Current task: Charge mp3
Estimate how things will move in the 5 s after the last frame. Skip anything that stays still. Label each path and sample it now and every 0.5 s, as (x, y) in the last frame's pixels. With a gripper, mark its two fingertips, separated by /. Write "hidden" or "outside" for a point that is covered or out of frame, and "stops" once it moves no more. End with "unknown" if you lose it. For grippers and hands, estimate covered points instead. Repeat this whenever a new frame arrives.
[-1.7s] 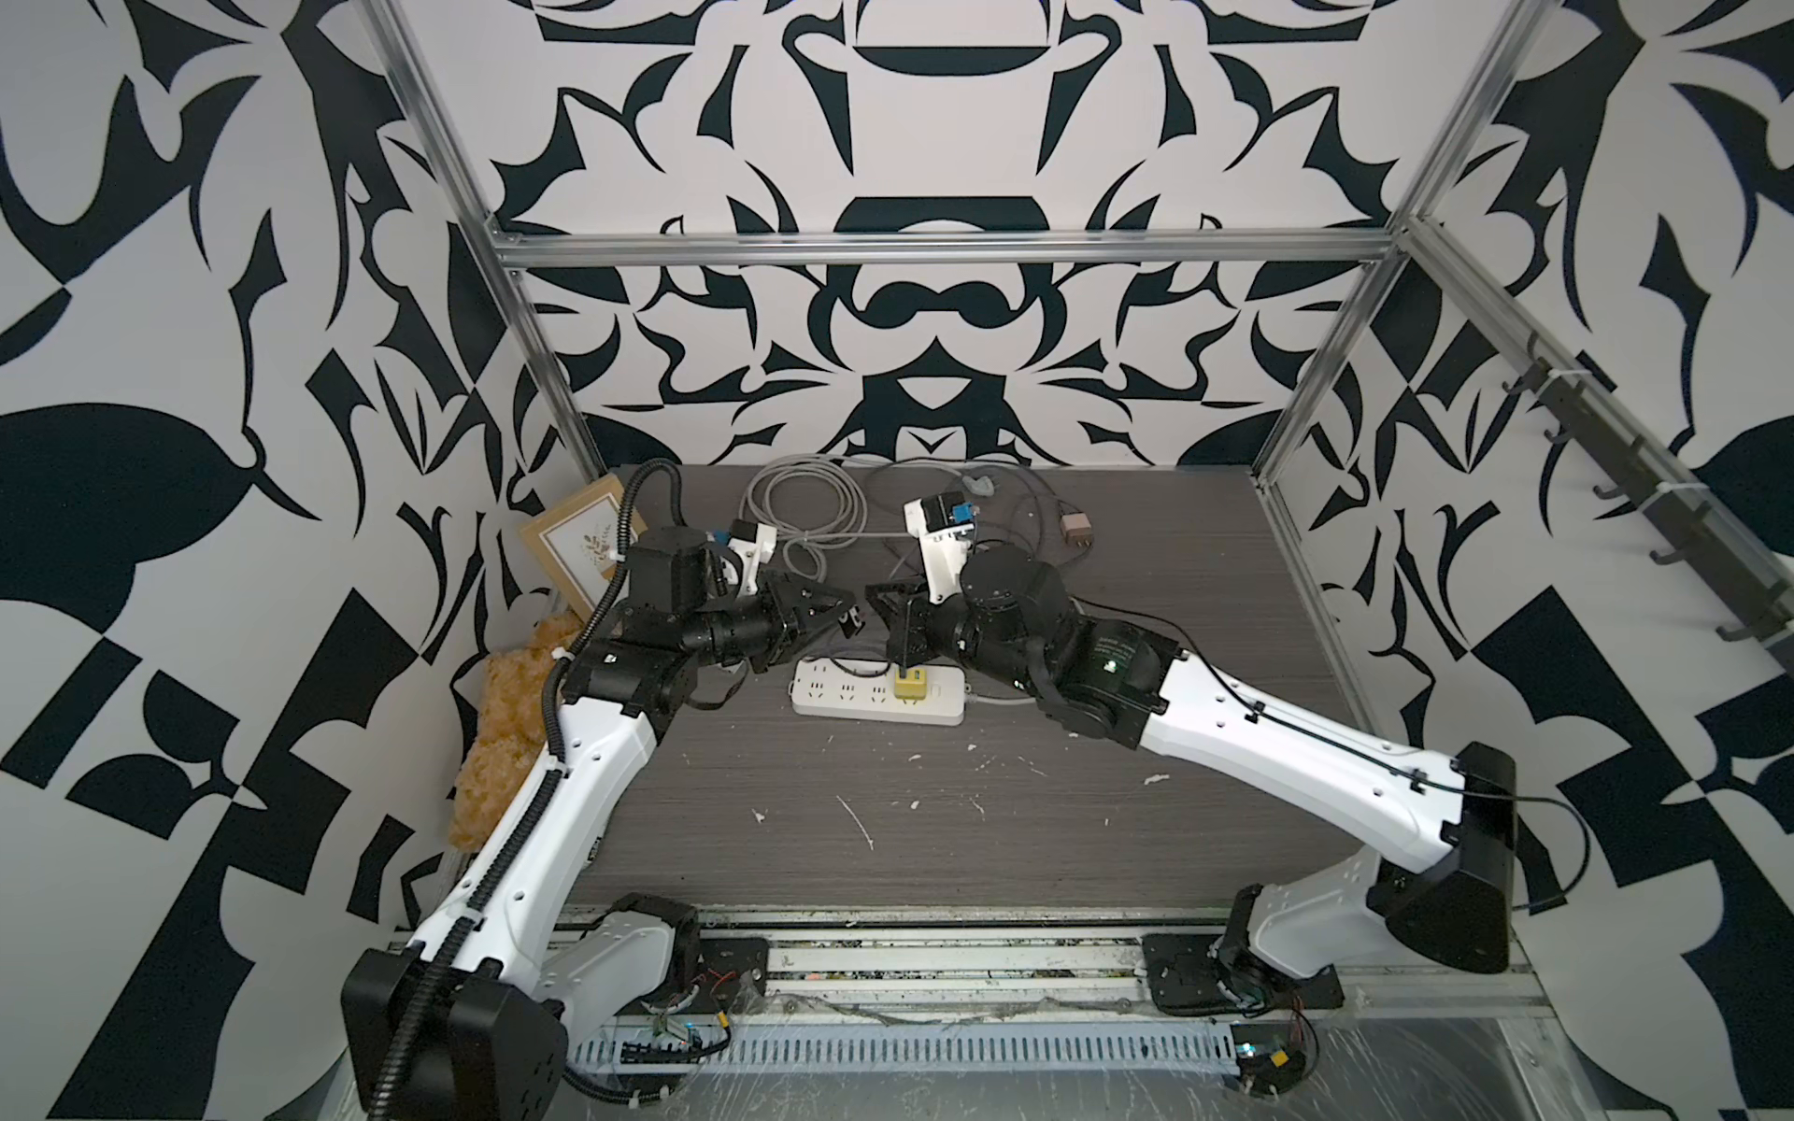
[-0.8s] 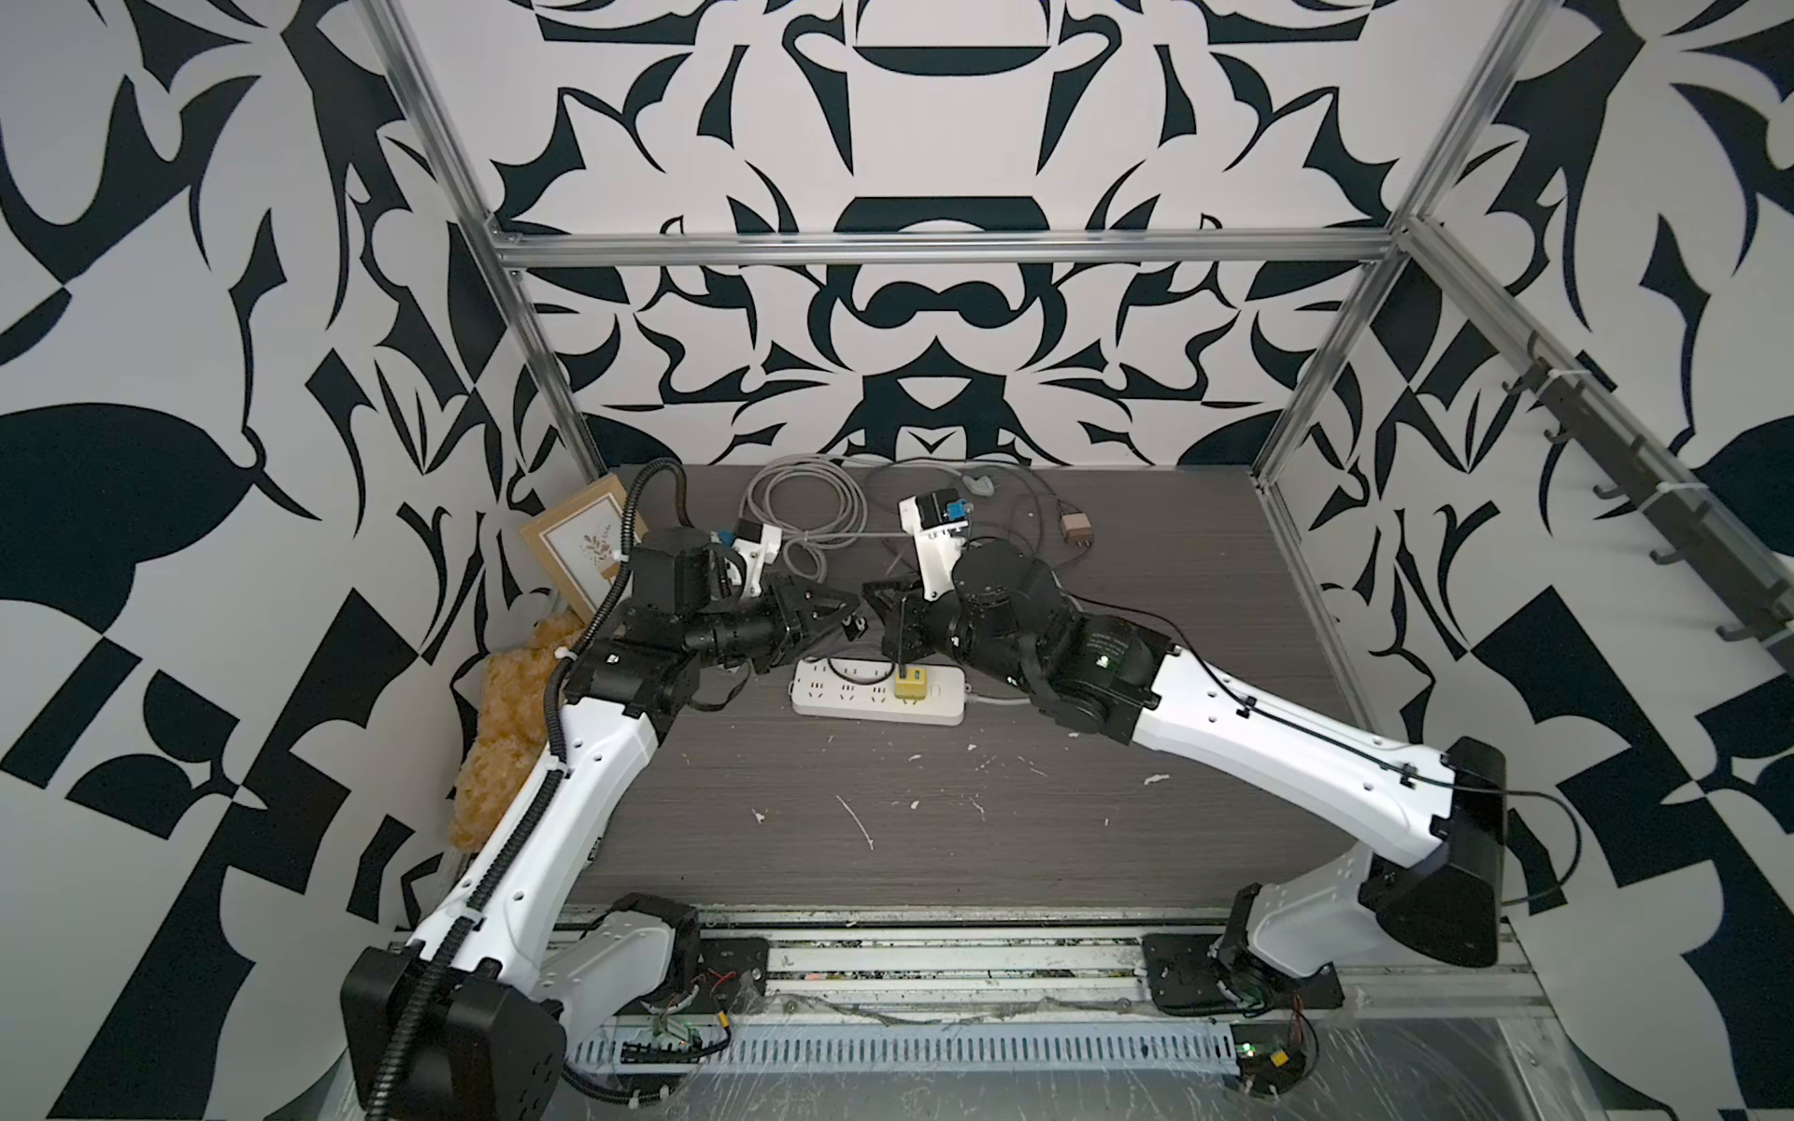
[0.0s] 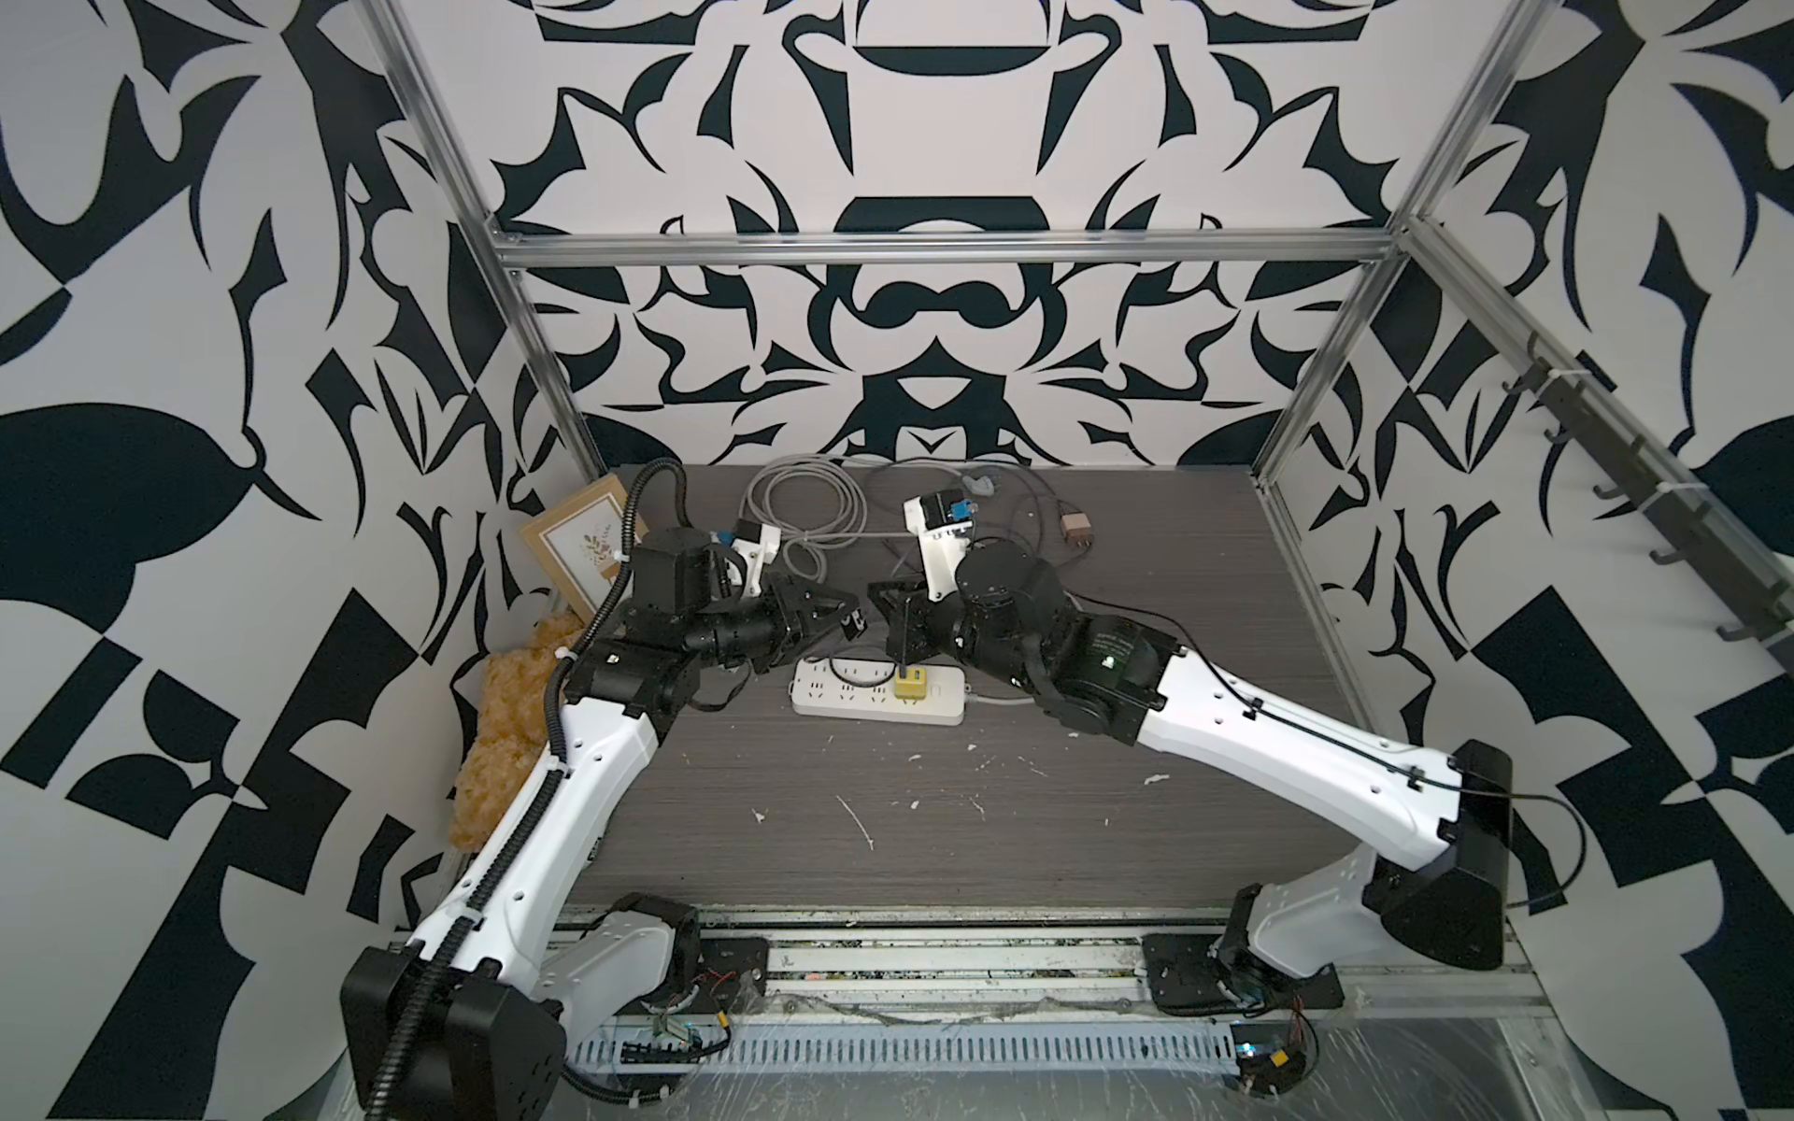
robot's right gripper: (870, 587)/(872, 587) (868, 591)/(870, 590) (865, 592)/(867, 592) (867, 594)/(868, 593) (861, 596)/(863, 596) (861, 592)/(863, 592) (857, 592)/(859, 591) (842, 590)/(844, 589) (853, 594)/(854, 594) (855, 584)/(857, 584) (919, 568)/(920, 568)

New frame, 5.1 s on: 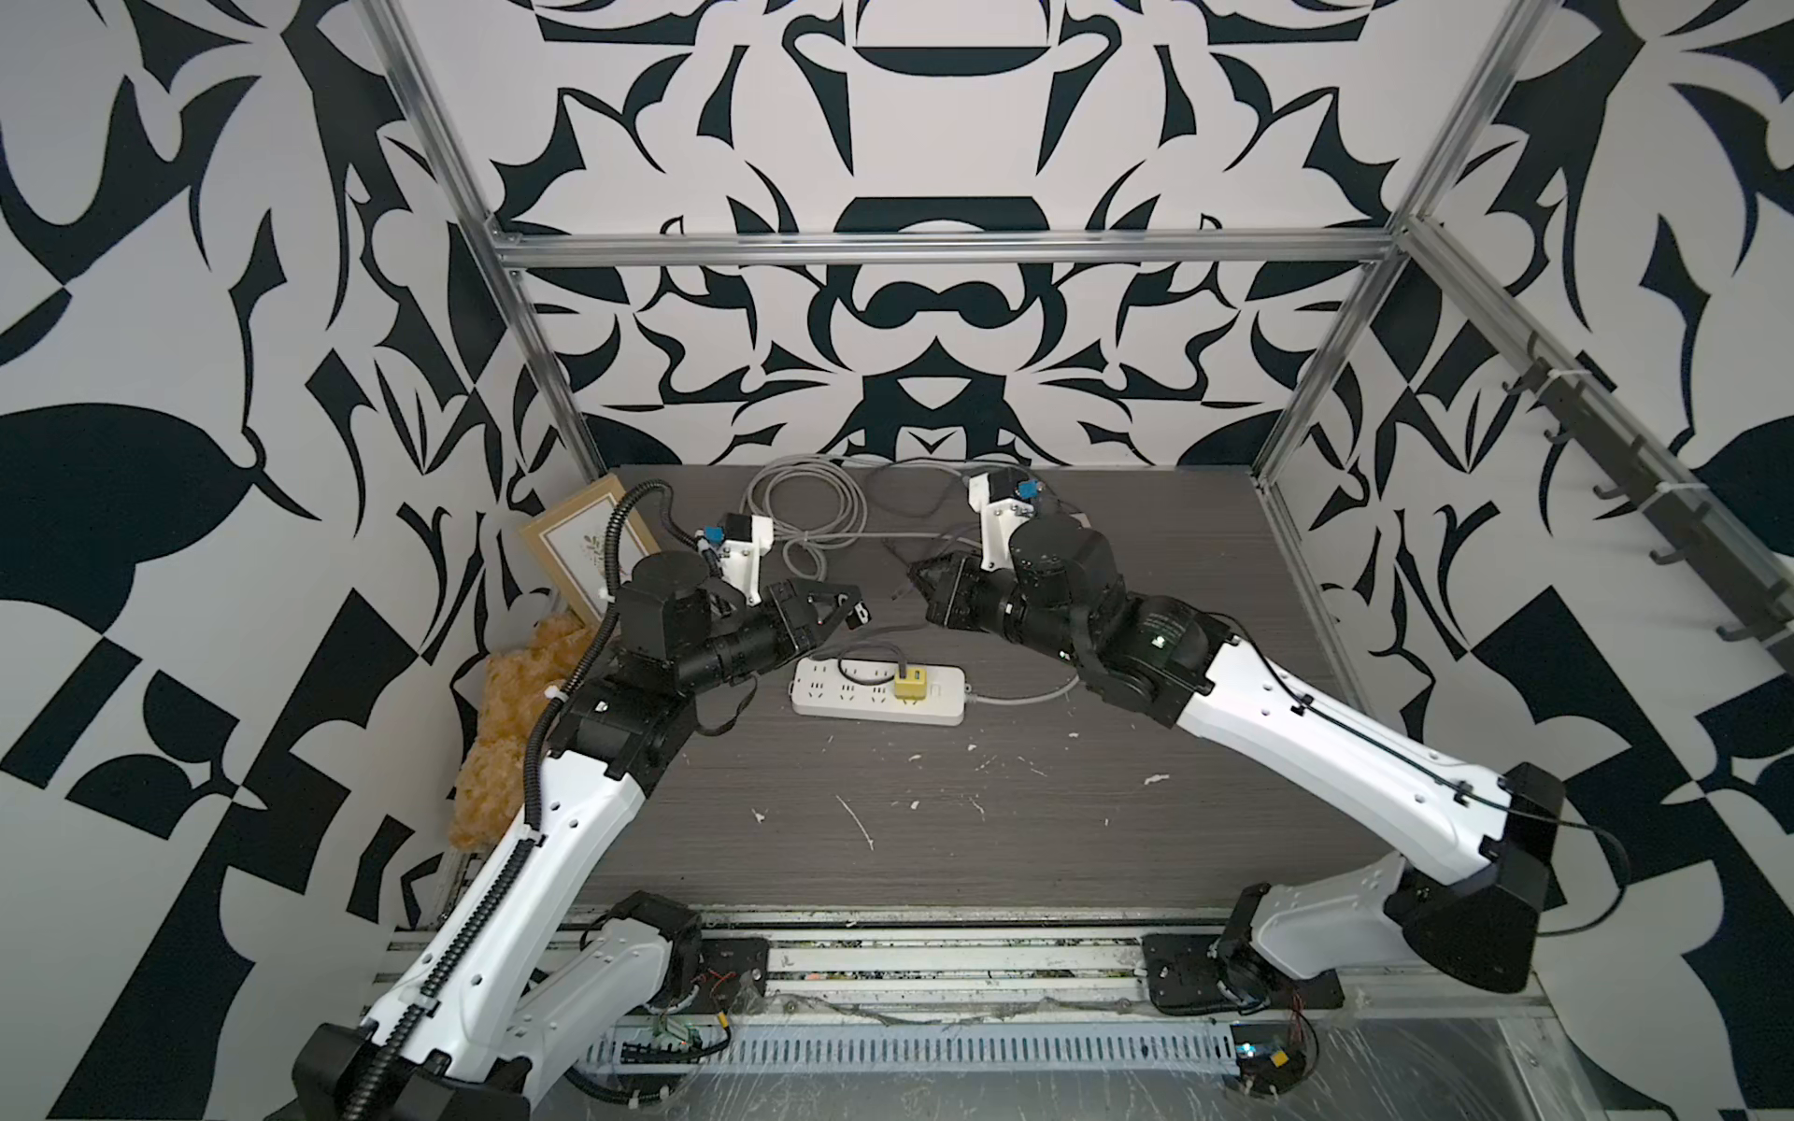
small black mp3 player: (855, 614) (860, 611) (865, 609) (866, 608) (864, 615) (861, 610) (857, 624) (839, 702) (828, 764) (821, 802) (821, 802)
robot's left gripper: (846, 602)/(858, 594) (859, 599)/(872, 592) (859, 599)/(872, 590) (860, 599)/(872, 590) (857, 604)/(870, 595) (857, 601)/(871, 591) (859, 602)/(872, 591) (821, 722)/(838, 710) (810, 797)/(833, 782) (843, 658)/(877, 624) (918, 618)/(935, 588)
robot's right gripper: (912, 566)/(914, 567) (896, 563)/(897, 564) (895, 580)/(897, 580) (894, 580)/(895, 580) (890, 586)/(891, 586) (882, 590)/(884, 590) (884, 586)/(886, 586) (918, 599)/(919, 600) (921, 599)/(922, 600) (941, 574)/(941, 575) (939, 553)/(940, 554)

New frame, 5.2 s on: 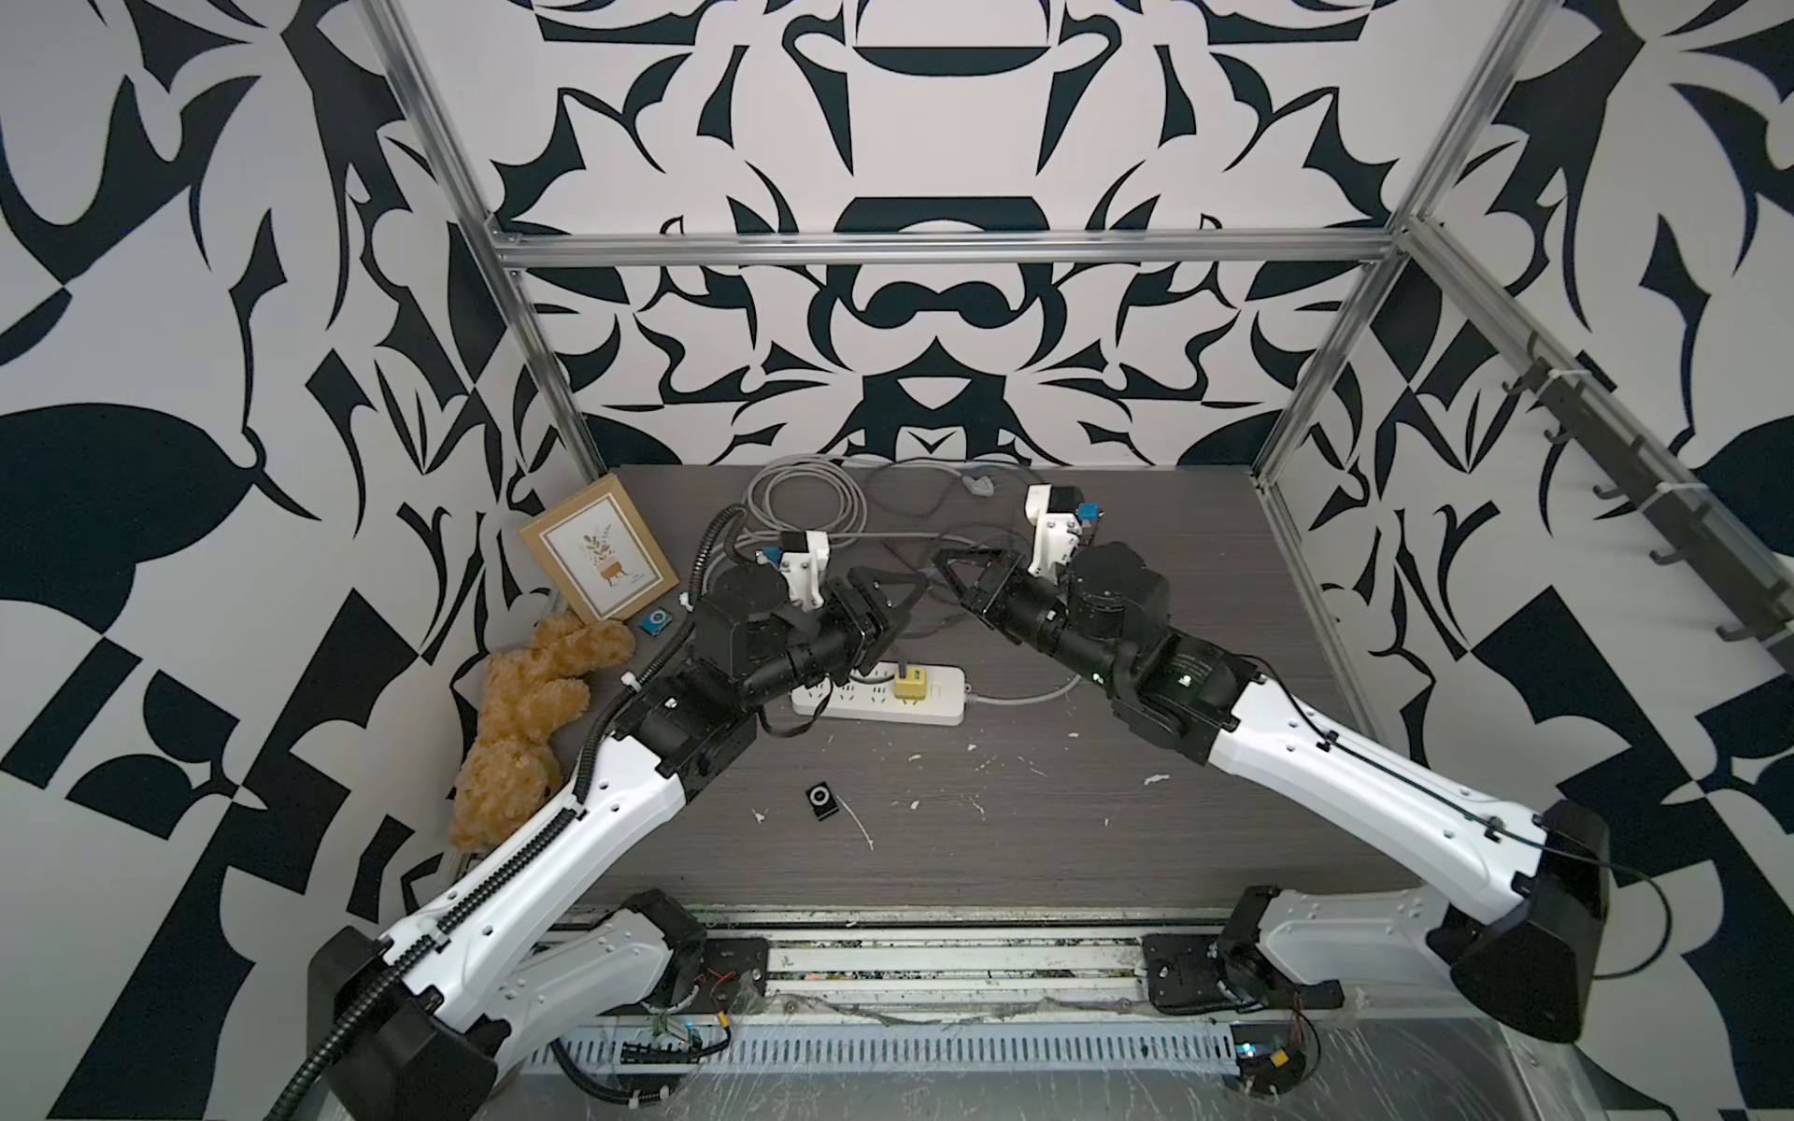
small black mp3 player: (821, 802) (821, 802) (821, 802) (821, 802) (821, 802) (821, 802) (821, 802) (821, 802) (822, 801) (824, 799) (866, 717)
robot's left gripper: (908, 611)/(925, 581) (911, 584)/(921, 565) (918, 572)/(920, 569) (917, 571)/(919, 569) (921, 565)/(922, 562) (809, 712)/(862, 669) (791, 827)/(845, 795) (800, 811)/(840, 787) (806, 808)/(838, 789) (813, 803)/(832, 792) (859, 692)/(872, 683)
robot's right gripper: (939, 554)/(940, 555) (938, 557)/(938, 558) (940, 558)/(941, 559) (936, 562)/(939, 567) (939, 557)/(940, 558) (962, 584)/(963, 585) (961, 613)/(962, 614) (956, 618)/(958, 618) (958, 618)/(960, 619) (958, 622)/(958, 623) (955, 602)/(956, 602)

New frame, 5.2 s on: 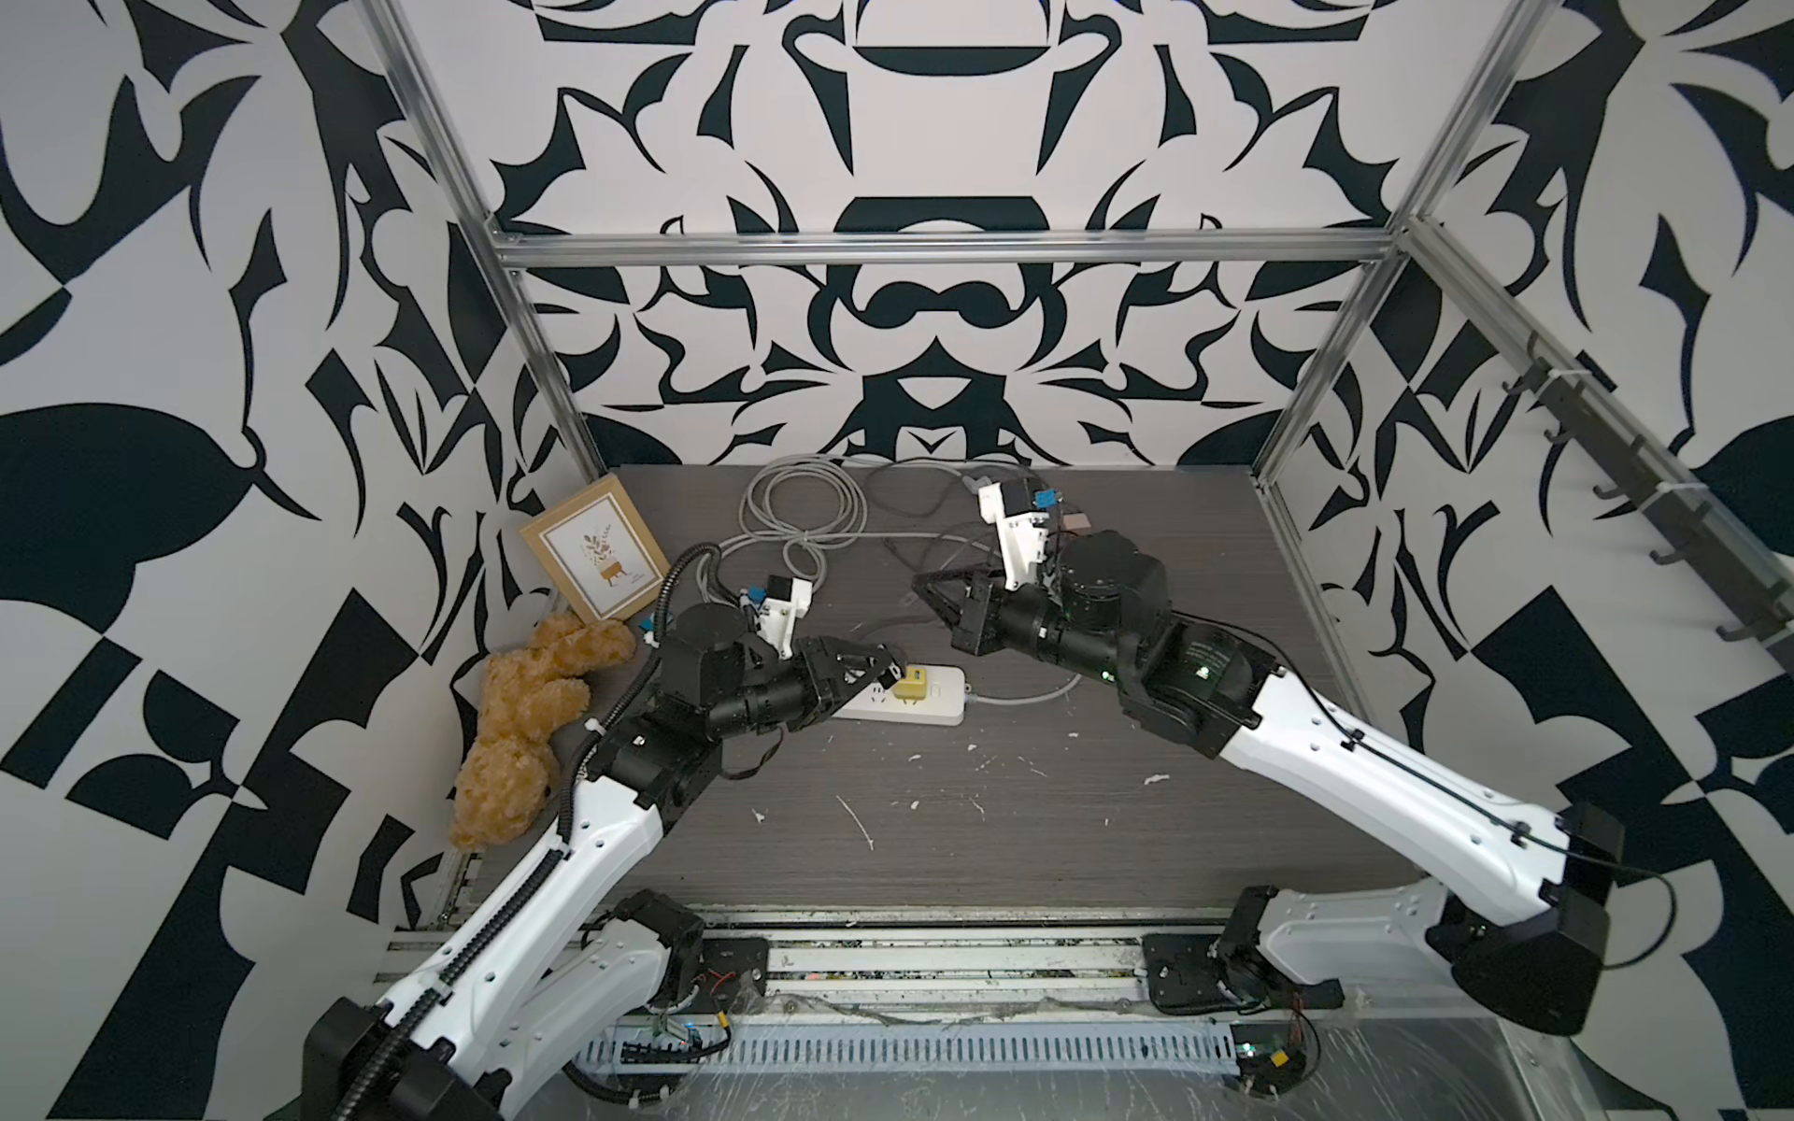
robot's right gripper: (920, 580)/(921, 580) (910, 606)/(911, 605) (911, 615)/(912, 614) stops

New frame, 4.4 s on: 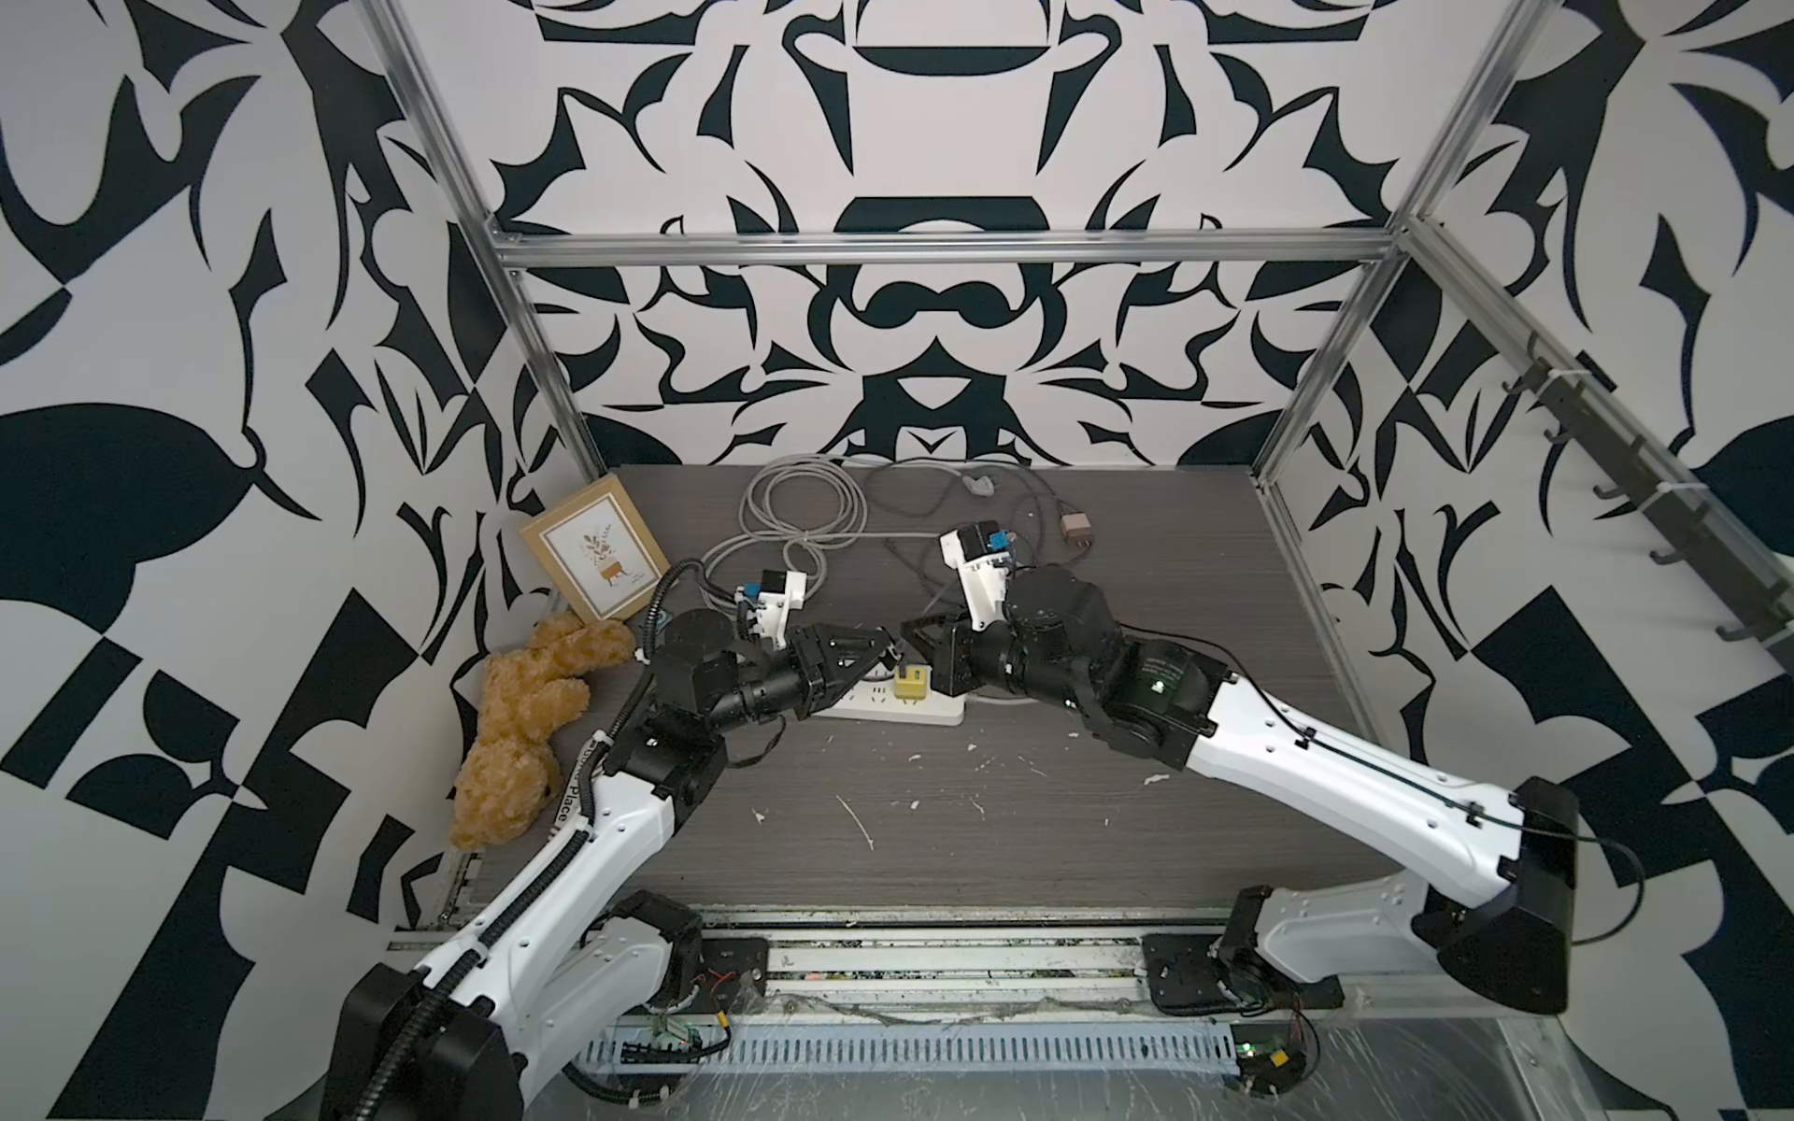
small black mp3 player: (889, 659) (890, 659) (890, 657) (886, 654) (875, 684) (827, 802) (834, 796) (838, 814) stops
dark grey charging cable: (891, 650) (893, 652) (894, 654) (896, 657) (906, 671) (922, 712) stops
green charger plug: hidden hidden hidden (1046, 586) (1046, 586) (1046, 586) hidden (1050, 591) (1042, 579) (1022, 555) (1006, 563)
robot's left gripper: (882, 650)/(888, 640) (883, 650)/(888, 640) (884, 648)/(889, 637) (882, 646)/(888, 633) (871, 673)/(880, 660) (817, 805)/(836, 794) (806, 788)/(853, 769) (829, 733)/(873, 710) (870, 698)/(911, 680) (973, 610)/(1010, 598) (994, 597)/(1020, 598)
robot's right gripper: (905, 626)/(906, 626) (905, 626)/(906, 626) (906, 631)/(907, 630) (895, 631)/(896, 631) (909, 667)/(952, 661) (1033, 632)/(1083, 657) (1011, 597)/(1055, 589) (1026, 595)/(1057, 587) (1027, 589)/(1050, 585) (1002, 529)/(1027, 540) (990, 542)/(1015, 555)

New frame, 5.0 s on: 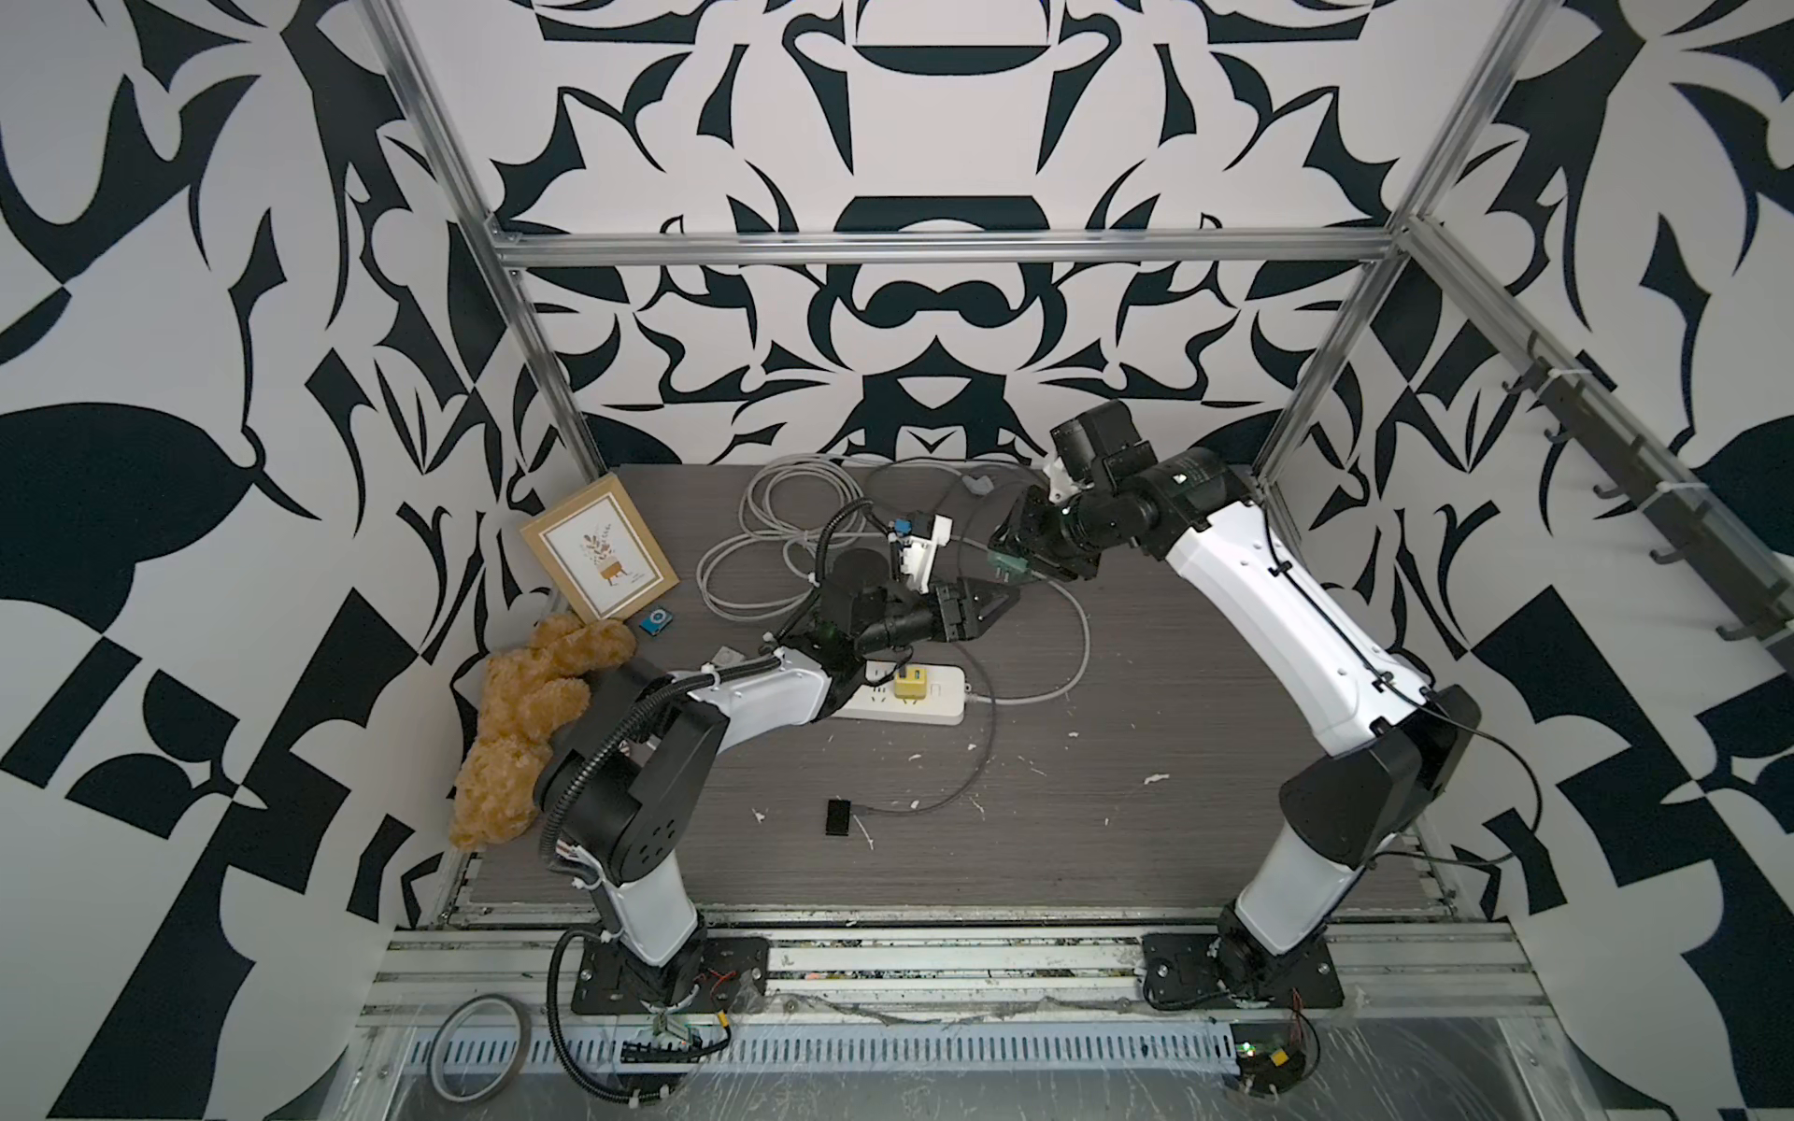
green charger plug: (1006, 563) (1001, 565) (995, 566) (999, 565) (1004, 563) (1008, 563) (1012, 567) (1027, 585) (1039, 622) hidden hidden
robot's left gripper: (993, 594)/(1020, 593) (994, 578)/(1023, 589) (993, 568)/(1011, 574) (1004, 563)/(1015, 570) (1009, 561)/(1019, 571) (1008, 564)/(1018, 575) (1016, 572)/(1026, 584) (1016, 576)/(1026, 589) (923, 557)/(963, 573) (742, 602)/(804, 581) (719, 658)/(786, 629)
robot's right gripper: (990, 541)/(1015, 555) (982, 554)/(1007, 567) (974, 558)/(1000, 571) (982, 554)/(1007, 567) (990, 551)/(1015, 569) (993, 546)/(1022, 570) (992, 550)/(1019, 573) (998, 556)/(1020, 575) (1033, 600)/(1061, 614) (937, 670)/(969, 674) (838, 678)/(870, 680)

